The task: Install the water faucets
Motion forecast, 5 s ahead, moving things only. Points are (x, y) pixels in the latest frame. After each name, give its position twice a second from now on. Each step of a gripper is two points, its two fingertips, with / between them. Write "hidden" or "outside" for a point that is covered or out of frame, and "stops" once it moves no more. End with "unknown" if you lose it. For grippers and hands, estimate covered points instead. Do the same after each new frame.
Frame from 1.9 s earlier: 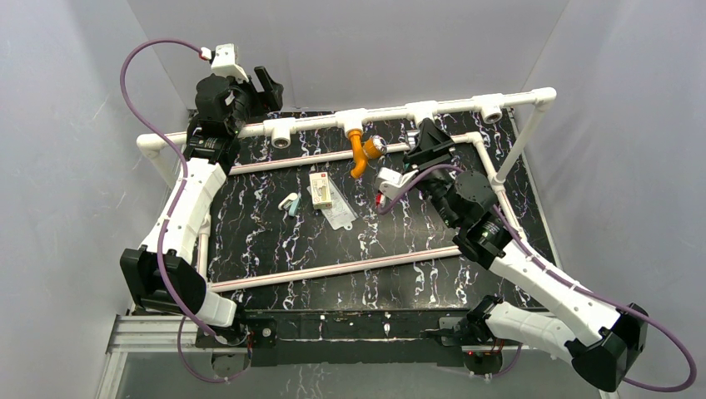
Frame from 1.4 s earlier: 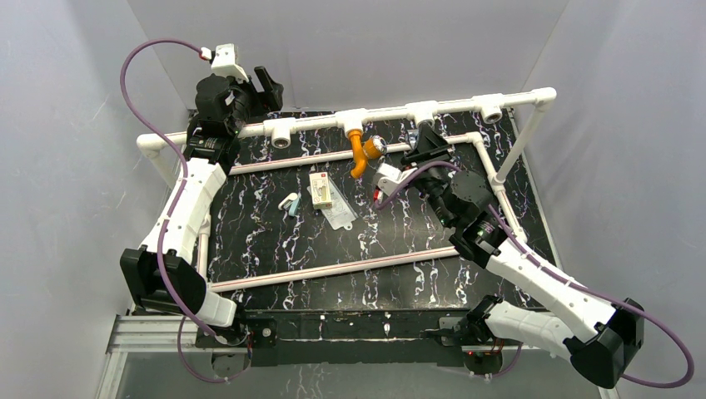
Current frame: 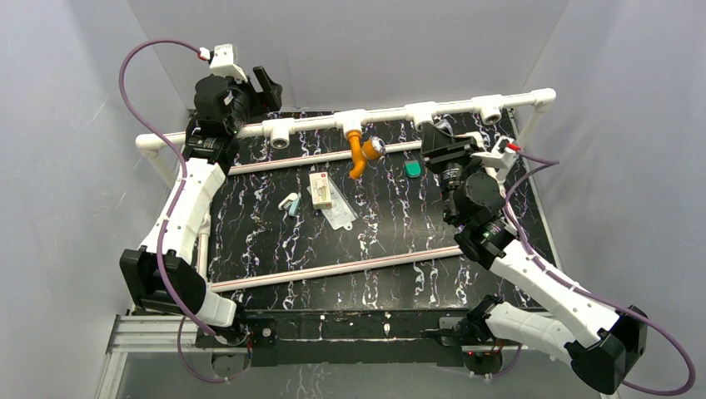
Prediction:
robot's right gripper: (427, 124)/(432, 130) (430, 126)/(428, 133) (431, 128)/(427, 137) (416, 141)/(417, 159) (431, 158)/(449, 169) (449, 154)/(484, 147) (429, 165)/(454, 138) (425, 153)/(437, 128) (430, 134)/(435, 120) (432, 132)/(436, 125) (424, 136)/(434, 130)

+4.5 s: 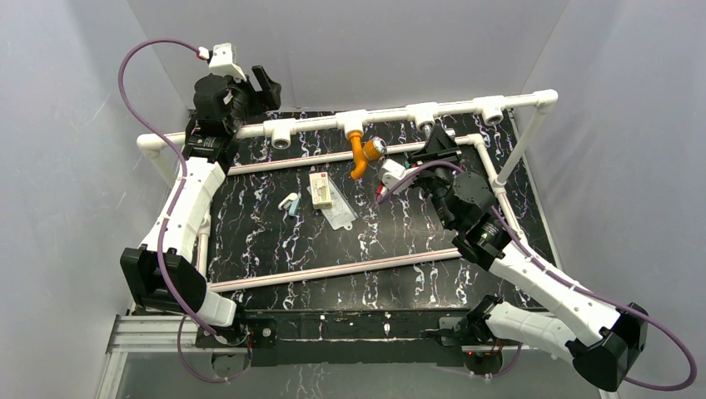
chrome faucet: (437, 138) (431, 143) (427, 143) (423, 142) stops
robot's right gripper: (432, 132)/(435, 125) (424, 136)/(434, 130) (418, 136)/(429, 135) (417, 134)/(422, 139) (419, 130)/(417, 136) (420, 130)/(417, 138) (417, 143)/(416, 160) (428, 156)/(448, 163) (430, 165)/(462, 147) (426, 157)/(440, 133) (423, 143)/(427, 126)

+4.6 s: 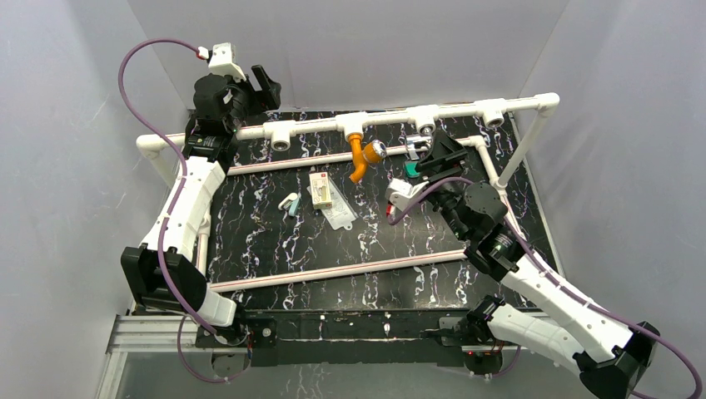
chrome faucet: (420, 142) (420, 142) (421, 141) (425, 139) (432, 137) (437, 139) (437, 143) stops
robot's right gripper: (426, 151)/(436, 129) (422, 141)/(425, 127) (424, 135)/(426, 129) (422, 135)/(429, 130) (422, 135)/(431, 134) (425, 135)/(429, 140) (427, 136)/(426, 141) (421, 139)/(419, 154) (428, 153)/(433, 171) (447, 158)/(469, 163) (442, 162)/(477, 142)

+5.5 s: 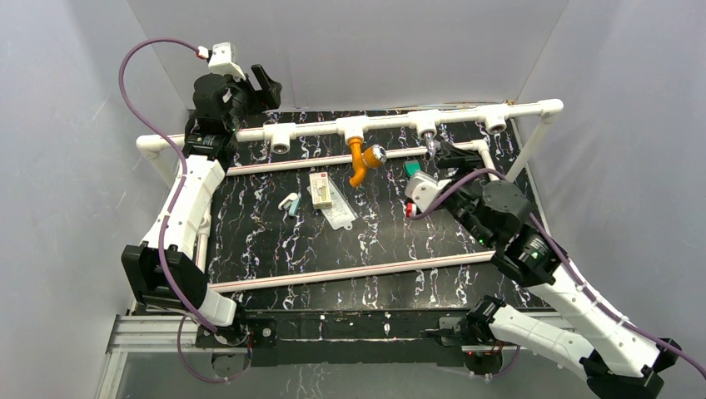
chrome faucet: (438, 147) (438, 147) (437, 147) (432, 148) (425, 149) (422, 146) stops
robot's right gripper: (423, 170)/(441, 142) (420, 153)/(432, 136) (424, 143)/(430, 136) (422, 141)/(429, 135) (422, 138)/(430, 138) (425, 137)/(426, 142) (426, 135)/(424, 140) (420, 138)/(416, 152) (421, 153)/(426, 168) (441, 163)/(467, 161) (434, 170)/(461, 147)

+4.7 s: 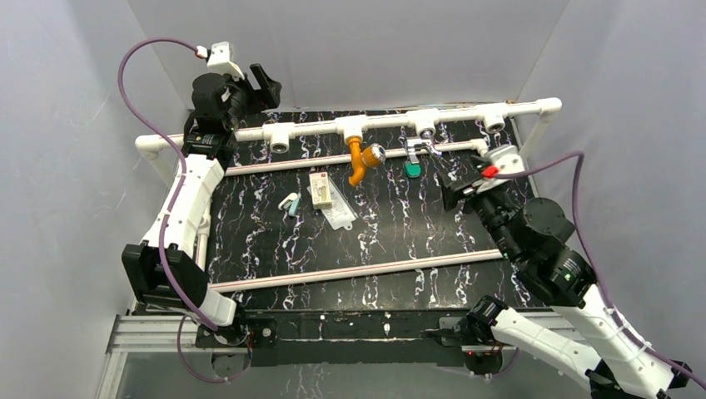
robot's right gripper: (437, 169)/(469, 155) (429, 163)/(451, 137) (423, 144)/(434, 124) (420, 139)/(423, 129) (421, 138)/(426, 132) (416, 141)/(428, 135) (419, 143)/(431, 143) (415, 148)/(435, 147) (424, 150)/(461, 136) (409, 154)/(439, 130) (411, 138)/(424, 129)

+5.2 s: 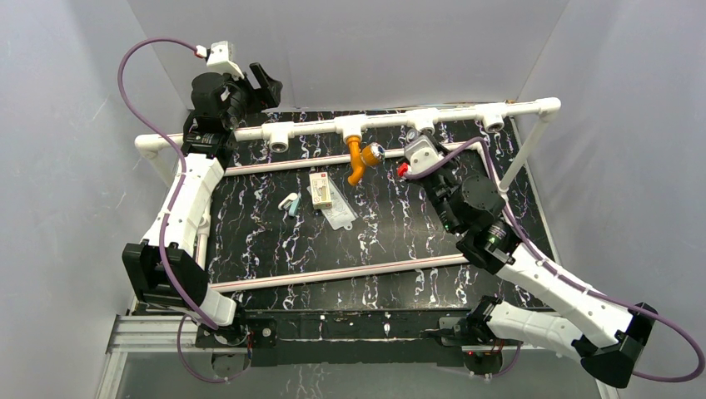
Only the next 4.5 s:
robot's left gripper: (254, 89)/(280, 86) (254, 89)/(280, 86) (254, 90)/(280, 87) (256, 89)/(281, 86) (257, 88)/(282, 85) (258, 78)/(281, 72) (252, 54)/(276, 48) (251, 63)/(275, 62) (275, 103)/(299, 109) (295, 129)/(314, 141)
robot's right gripper: (411, 137)/(424, 129) (411, 138)/(426, 131) (410, 143)/(431, 135) (418, 165)/(454, 153) (418, 194)/(454, 185) (425, 195)/(459, 189) (448, 189)/(480, 190) (458, 200)/(488, 205) (448, 199)/(477, 200) (451, 196)/(480, 198)

